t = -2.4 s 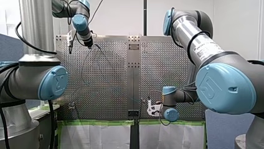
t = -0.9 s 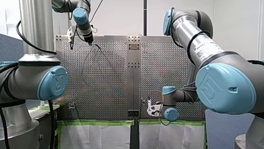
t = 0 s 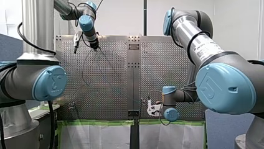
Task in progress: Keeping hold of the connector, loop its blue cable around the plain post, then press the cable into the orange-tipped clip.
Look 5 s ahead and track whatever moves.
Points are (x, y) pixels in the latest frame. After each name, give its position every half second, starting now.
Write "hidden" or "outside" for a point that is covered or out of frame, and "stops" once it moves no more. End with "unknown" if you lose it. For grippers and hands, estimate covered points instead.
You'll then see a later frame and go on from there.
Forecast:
robot's left gripper: (96, 47) (105, 48) (108, 54) (105, 52) (106, 56) (104, 53) (104, 53) (102, 59) (100, 60) (100, 66) (102, 75)

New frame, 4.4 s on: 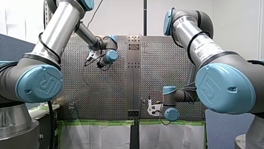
robot's left gripper: (100, 65) (101, 74) (104, 79) (109, 89) (114, 91) (118, 94) (123, 100) (129, 107) (134, 106) (133, 106) (135, 104)

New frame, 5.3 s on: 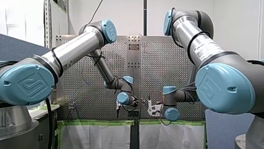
blue cable with connector: (101, 81) (101, 81) (101, 81) (101, 81) (101, 81) (101, 82) (100, 83) (101, 94) (102, 112) (102, 130) (104, 132)
robot's left gripper: (137, 103) (138, 105) (138, 102) (137, 102) (136, 102) (135, 102) (134, 102) (133, 102) (132, 101) (132, 100) (132, 99)
robot's right gripper: (160, 106) (162, 105) (163, 104) (164, 104) (165, 104) (168, 103) (169, 103) (170, 102) (172, 101) (173, 99) (174, 98)

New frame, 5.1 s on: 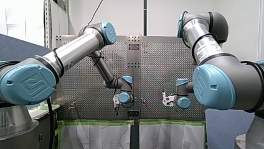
robot's left gripper: (132, 99) (131, 99) (133, 99) (137, 104) (138, 106) (138, 102) (140, 101) (141, 101) (140, 102) (141, 105) (144, 99)

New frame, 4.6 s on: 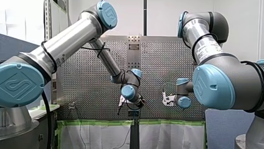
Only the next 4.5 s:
robot's left gripper: (142, 104) (143, 97) (138, 91) (134, 87) stops

